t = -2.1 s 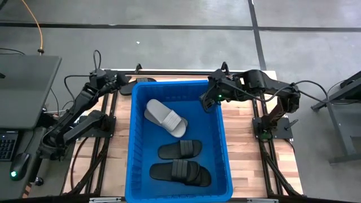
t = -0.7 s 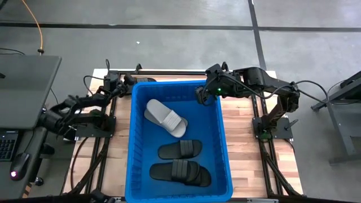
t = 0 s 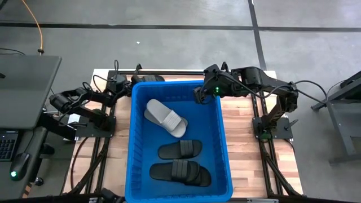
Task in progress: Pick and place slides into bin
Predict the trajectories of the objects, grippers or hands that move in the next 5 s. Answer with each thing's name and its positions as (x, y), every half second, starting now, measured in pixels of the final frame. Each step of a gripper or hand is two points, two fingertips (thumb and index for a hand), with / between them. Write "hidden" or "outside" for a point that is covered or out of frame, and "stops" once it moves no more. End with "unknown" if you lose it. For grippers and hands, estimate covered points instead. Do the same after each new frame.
robot's left gripper: (141, 83)/(145, 78) (145, 80)/(149, 76) (146, 81)/(149, 79) (150, 81)/(150, 81) (150, 81)/(150, 81) (148, 78)/(148, 77) (144, 74)/(145, 73) (147, 77)/(148, 77) (143, 75)/(145, 72) (146, 80)/(151, 73) (147, 75)/(151, 71)
robot's right gripper: (193, 90)/(204, 85) (191, 92)/(202, 86) (189, 92)/(200, 87) (188, 91)/(199, 86) (188, 91)/(199, 85) (188, 90)/(199, 84) (186, 88)/(196, 82) (185, 84)/(196, 78) (186, 88)/(197, 81) (186, 85)/(197, 78) (186, 84)/(197, 78)

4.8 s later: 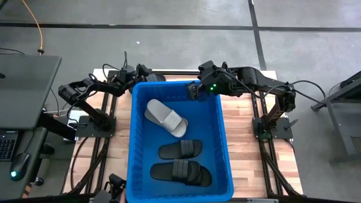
black slide sandal: (147, 81) (150, 77) (149, 74) (148, 72) (147, 60) (150, 46) (151, 64) (152, 82) (155, 116) (168, 142) (180, 147)
robot's left gripper: (147, 76)/(152, 69) (150, 72)/(151, 71) (153, 75)/(153, 75) (150, 68)/(150, 68) (145, 56)/(145, 56) (145, 44)/(145, 44) (154, 52)/(154, 52) (149, 80)/(149, 80) (150, 117)/(150, 117) (165, 139)/(165, 139) (184, 143)/(184, 143)
robot's right gripper: (186, 84)/(197, 78) (186, 84)/(197, 78) (186, 85)/(197, 80) (186, 85)/(197, 79) (185, 86)/(196, 80) (184, 86)/(195, 80) (193, 80)/(205, 75) (201, 81)/(212, 73) (206, 85)/(217, 77) (207, 84)/(218, 74) (212, 87)/(222, 76)

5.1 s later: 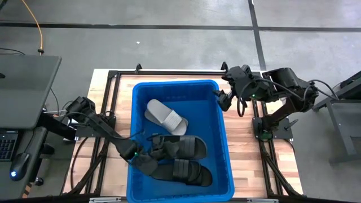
black slide sandal: (182, 147) (179, 144) (184, 147) (186, 147) (189, 149) (191, 151) stops
robot's left gripper: (184, 143)/(184, 143) (180, 138)/(180, 138) (187, 143)/(187, 143) (187, 147)/(191, 145) (193, 148)/(196, 148) (186, 153)/(190, 152) (177, 137)/(182, 139) (174, 131)/(180, 137) (163, 111)/(166, 122) (135, 103)/(133, 113) (129, 104)/(128, 114)
robot's right gripper: (212, 89)/(221, 78) (212, 93)/(221, 81) (213, 92)/(221, 79) (213, 91)/(220, 78) (212, 90)/(221, 78) (212, 97)/(219, 84) (214, 91)/(223, 79) (217, 91)/(227, 79) (208, 119)/(209, 104) (228, 111)/(221, 102) (238, 105)/(231, 100)

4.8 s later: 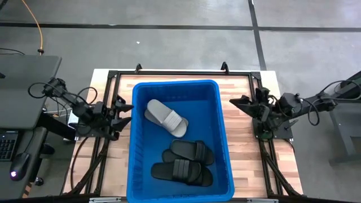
robot's left gripper: (134, 107)/(132, 118) (131, 105)/(129, 115) (131, 107)/(130, 117) (133, 106)/(134, 115) (132, 106)/(133, 116) (135, 99)/(137, 108) (138, 101)/(140, 109) stops
robot's right gripper: (237, 105)/(230, 100) (231, 111)/(228, 104) (234, 124)/(227, 115) (233, 123)/(228, 112) (230, 122)/(225, 113) (231, 119)/(226, 109) (228, 122)/(225, 110) (225, 122)/(222, 112) stops

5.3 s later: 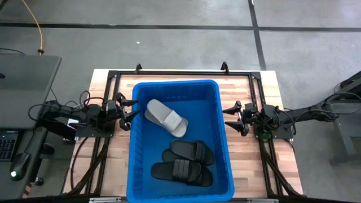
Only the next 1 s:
human hand: outside (1, 174)/(11, 165) (2, 175)/(15, 159)

